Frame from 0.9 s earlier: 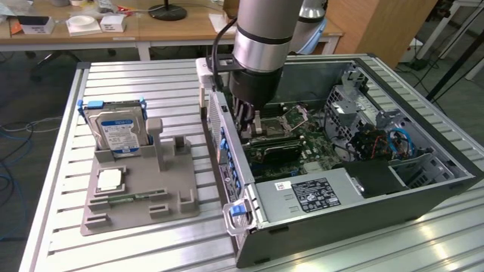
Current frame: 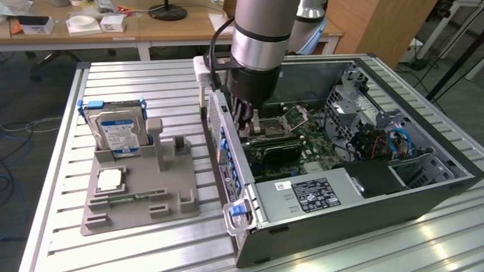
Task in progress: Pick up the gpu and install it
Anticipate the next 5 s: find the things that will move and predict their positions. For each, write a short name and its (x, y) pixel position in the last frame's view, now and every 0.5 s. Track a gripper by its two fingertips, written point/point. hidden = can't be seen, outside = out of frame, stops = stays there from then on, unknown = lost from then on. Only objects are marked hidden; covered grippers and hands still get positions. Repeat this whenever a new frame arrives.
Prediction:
gripper: (240, 141)/(240, 142) (239, 141)/(239, 142) (239, 142)/(239, 142) (238, 142)/(238, 142) (238, 143)/(238, 143) (238, 143)/(238, 143) (239, 143)/(239, 143) (241, 141)/(241, 142) (244, 140)/(244, 140) (250, 139)/(250, 140) (259, 139)/(260, 139)

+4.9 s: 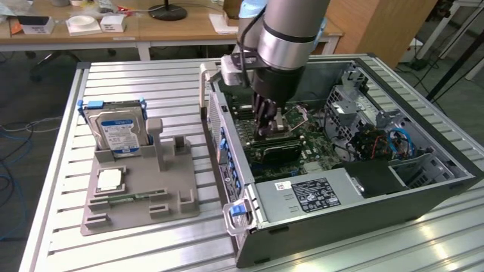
gripper: (257, 139)/(258, 139) (268, 139)/(268, 140) (277, 140)/(277, 140) (281, 140)/(281, 140) (281, 142)/(281, 143) (281, 145)/(281, 145) (281, 146)/(281, 147) (281, 149)/(281, 149) (281, 146)/(281, 147) (283, 139)/(284, 140) (284, 137)/(284, 137)

